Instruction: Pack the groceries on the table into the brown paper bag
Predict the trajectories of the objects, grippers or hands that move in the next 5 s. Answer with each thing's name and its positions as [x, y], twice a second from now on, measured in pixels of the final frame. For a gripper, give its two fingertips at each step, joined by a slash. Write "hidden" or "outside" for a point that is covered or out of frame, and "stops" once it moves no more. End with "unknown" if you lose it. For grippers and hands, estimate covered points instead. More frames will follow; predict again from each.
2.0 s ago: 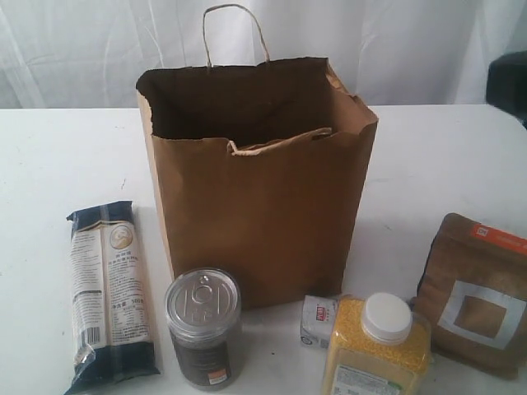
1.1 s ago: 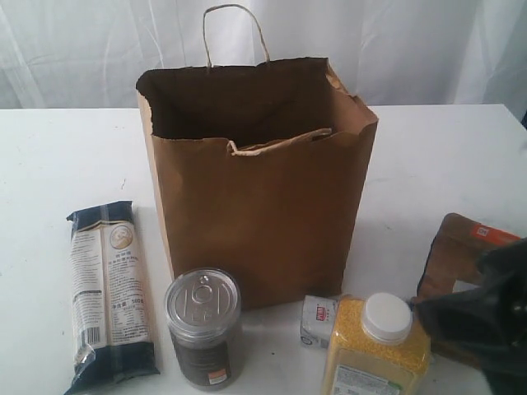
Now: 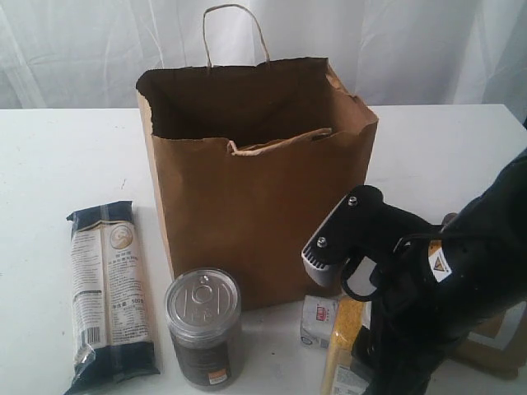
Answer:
yellow grain jar with white cap: [377, 360] [352, 368] [318, 321] [278, 160] [238, 35] [201, 52] [195, 113] [198, 144] [214, 162] [233, 179] [236, 184]
robot's right gripper: [361, 374]/[391, 309] [343, 383]/[372, 332] [323, 332]/[361, 272] [297, 21]/outside outside outside [166, 110]/[202, 76] [166, 139]/[204, 109] [172, 154]/[211, 127] [179, 186]/[217, 161] [164, 167]/[216, 139]

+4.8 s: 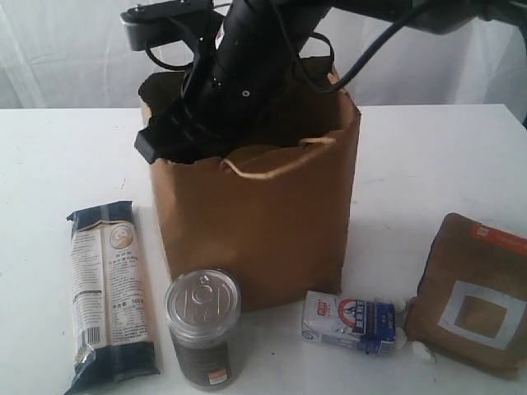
dark can with silver pull-tab lid: [204, 328] [203, 330] [203, 332] [203, 332] [203, 332] [203, 332] [203, 332] [203, 332] [180, 327] [173, 329] [163, 330]
robot's right gripper: [168, 178]/[217, 150] [161, 135]/[217, 107] outside outside outside [282, 136]/[351, 82] outside/[342, 353] outside/[280, 349] outside/[227, 326] [179, 376]/[221, 293] [159, 357]/[213, 286]

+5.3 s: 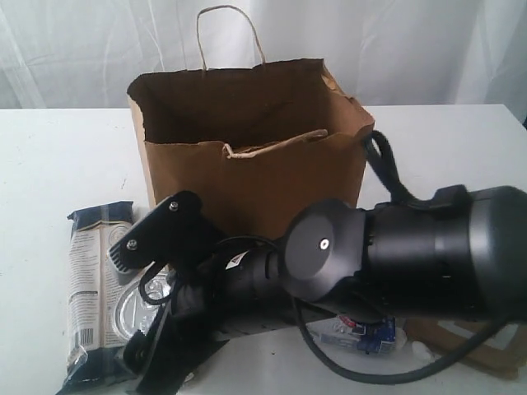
dark can with silver pull-tab lid: [155, 331] [161, 331] [150, 340] [92, 349] [68, 186] [157, 51] [239, 85] [252, 112] [264, 119] [274, 123] [285, 126]
robot's right gripper: [125, 364]/[181, 291] [133, 363]/[187, 294] [134, 360]/[183, 301] outside/[125, 333] outside/[37, 134] outside [204, 104]/[255, 52] [234, 125]/[287, 88] [228, 133]/[283, 100] [244, 123]/[300, 98] [259, 129]/[316, 102]

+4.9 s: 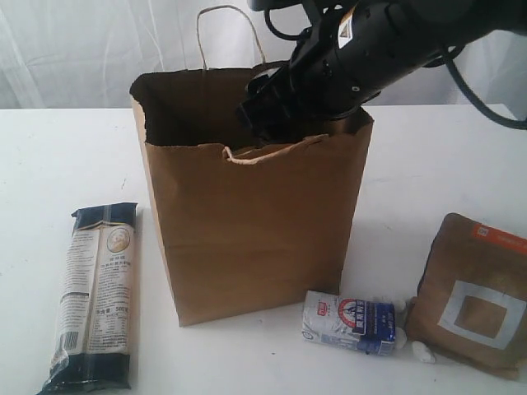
dark can with silver pull-tab lid: [284, 126] [288, 128] [291, 131] [293, 133] [295, 135] [316, 151] [329, 165] stops
brown paper bag: [252, 192] [252, 192] [252, 192] [252, 192] [252, 192] [256, 195] [260, 197] stops
robot's right gripper: [256, 128]/[313, 102] [261, 132]/[318, 105] [273, 128]/[333, 100] [270, 138]/[330, 110] [262, 140]/[321, 114] [255, 142]/[318, 113] [252, 130]/[327, 95] outside outside [525, 66]/outside outside

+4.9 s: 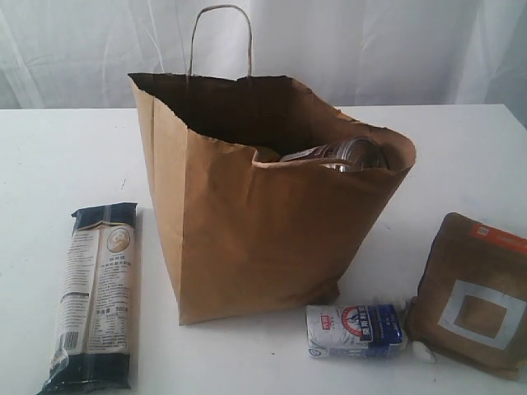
brown pouch with orange label: [475, 295] [475, 295] [475, 295] [475, 295] [475, 295] [475, 295] [476, 300] [496, 285] [476, 155] [457, 25] [325, 4]
robot's right gripper: outside outside [477, 286]/outside [469, 256]/outside [507, 219]/outside [493, 238]/outside [488, 282]/[502, 270] [525, 264]/outside outside outside outside

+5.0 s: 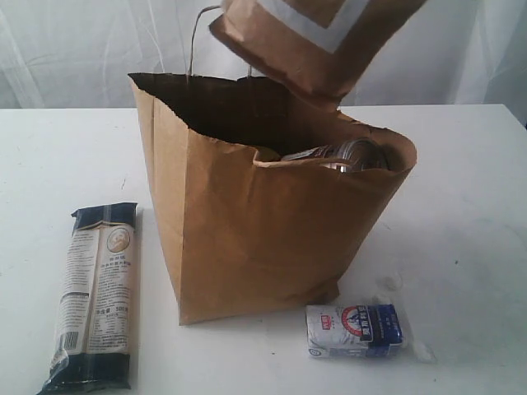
dark can with silver pull-tab lid: [329, 168] [329, 168] [332, 172] [336, 176] [338, 180] [334, 182] stops
brown pouch with orange label: [325, 4] [259, 41] [241, 65] [224, 92] [209, 102] [193, 99] stops
robot's right gripper: outside outside [258, 30]/[259, 29] [228, 85]/[229, 83] [216, 126]/[240, 95] [211, 119]/[253, 68] [260, 26]/outside [486, 7]/outside [521, 307]/outside [436, 393]/[432, 306] [372, 383]/[358, 311]

